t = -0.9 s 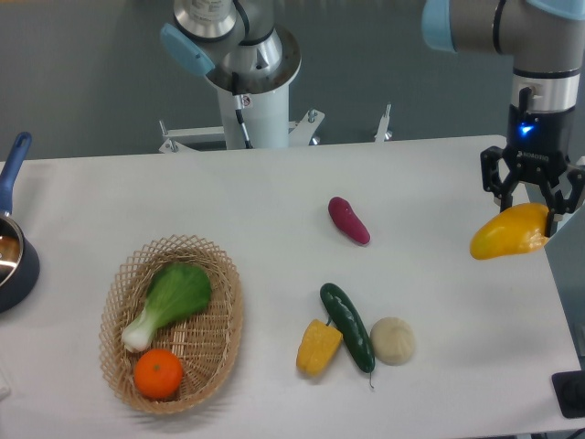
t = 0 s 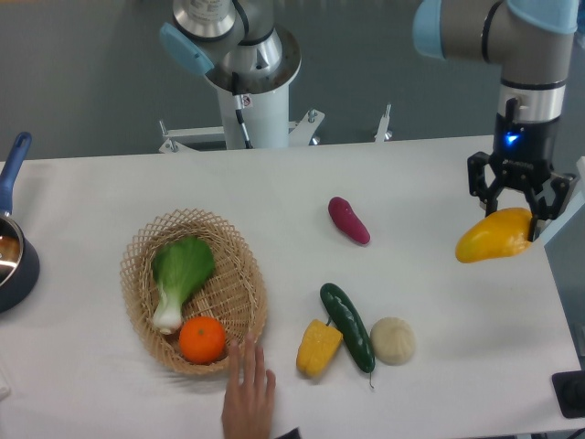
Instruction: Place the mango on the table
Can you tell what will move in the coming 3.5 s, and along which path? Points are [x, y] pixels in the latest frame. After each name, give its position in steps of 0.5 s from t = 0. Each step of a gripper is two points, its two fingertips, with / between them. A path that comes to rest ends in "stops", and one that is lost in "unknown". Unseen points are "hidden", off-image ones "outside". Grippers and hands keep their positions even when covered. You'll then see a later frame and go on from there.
yellow mango: [495, 235] [460, 256] [424, 276] [416, 273] [407, 279] [405, 281] stops
gripper: [526, 237]/[499, 228] [494, 254]/[471, 243] [446, 279]/[425, 267] [444, 274]/[427, 260] [432, 281]/[414, 267] [434, 284]/[410, 265] [445, 286]/[407, 256] [498, 275]/[450, 251]

